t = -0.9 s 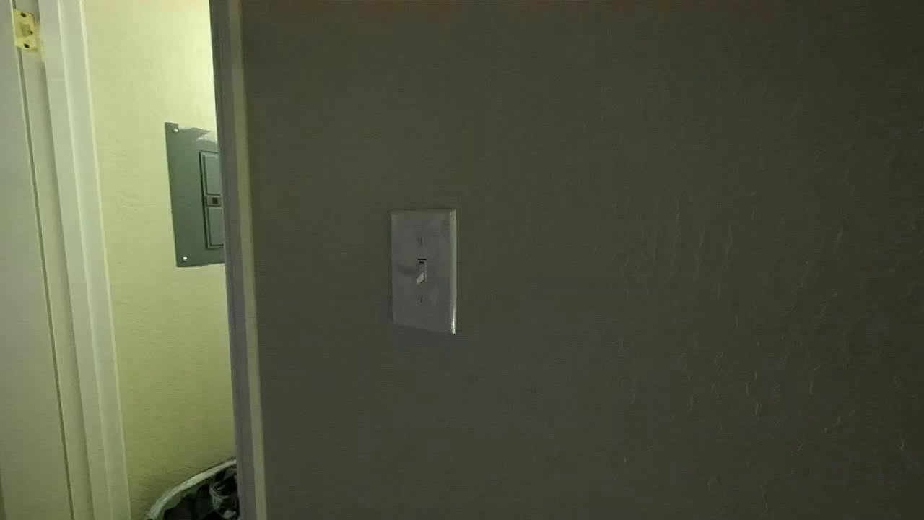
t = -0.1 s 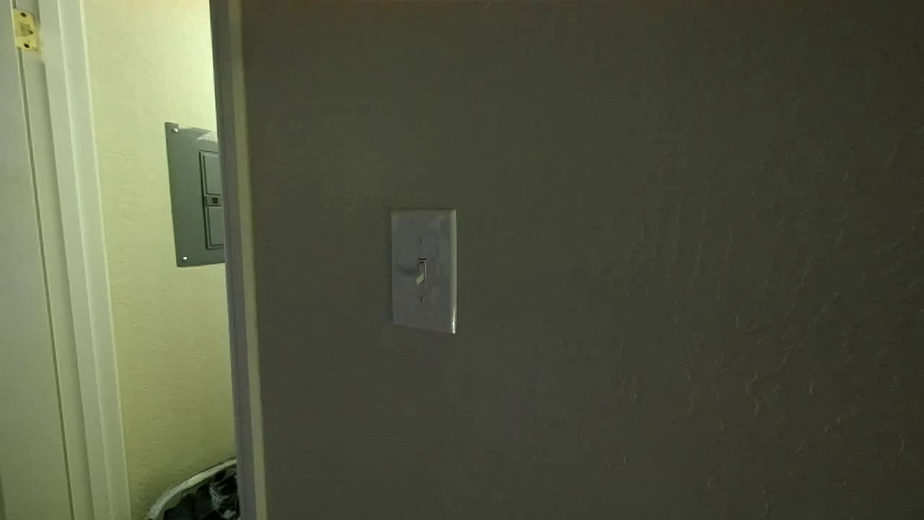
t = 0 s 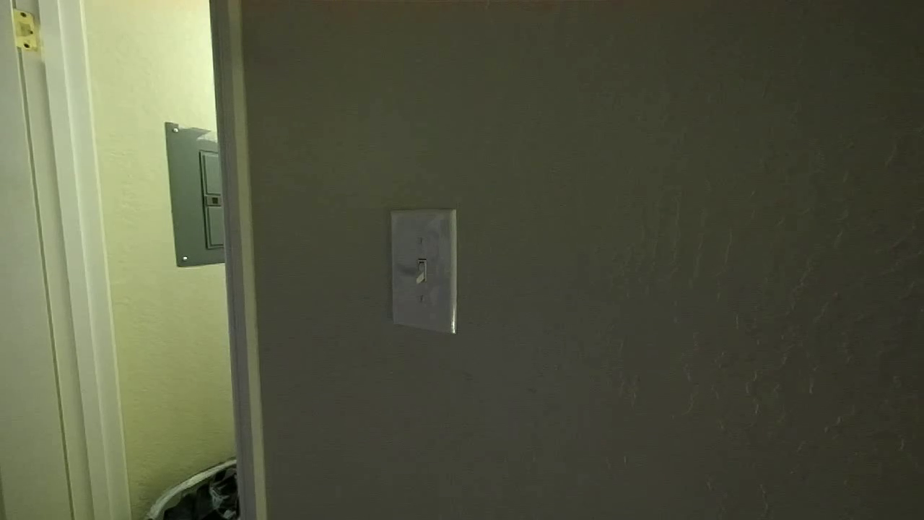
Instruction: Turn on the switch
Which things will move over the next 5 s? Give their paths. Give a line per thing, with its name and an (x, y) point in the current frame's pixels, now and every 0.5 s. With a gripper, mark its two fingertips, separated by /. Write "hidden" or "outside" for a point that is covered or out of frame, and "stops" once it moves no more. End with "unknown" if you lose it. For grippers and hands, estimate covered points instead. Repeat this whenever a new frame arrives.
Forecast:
gripper: outside outside outside outside (203, 436)/(154, 416) (331, 397)/(268, 385) (338, 397)/(275, 384) (369, 382)/(304, 365) (413, 344)/(343, 334) (442, 324)/(387, 316) (448, 324)/(426, 321)

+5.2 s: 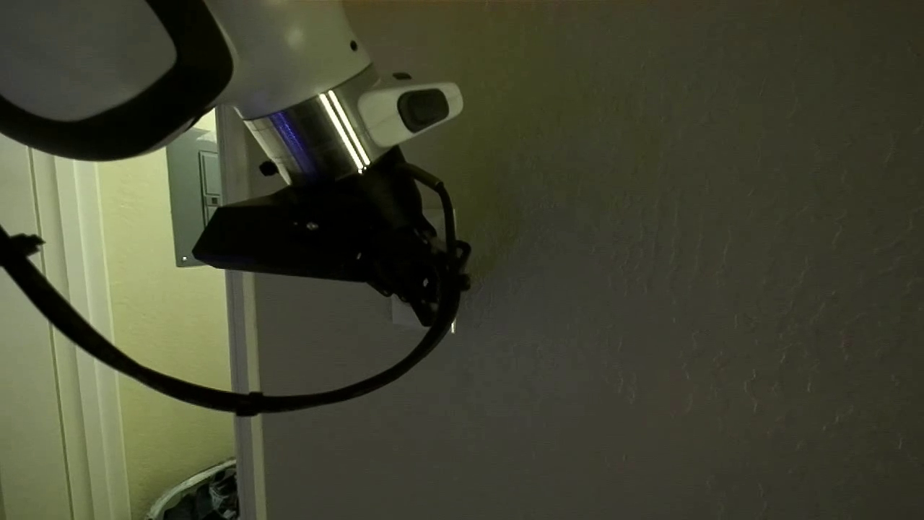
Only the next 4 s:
gripper: (441, 324)/(434, 323) (439, 323)/(434, 322) (426, 327)/(422, 327) (418, 332)/(414, 332) (428, 309)/(424, 309) (432, 273)/(428, 273) (415, 275)/(411, 275) (350, 370)/(345, 369) (302, 419)/(284, 413)

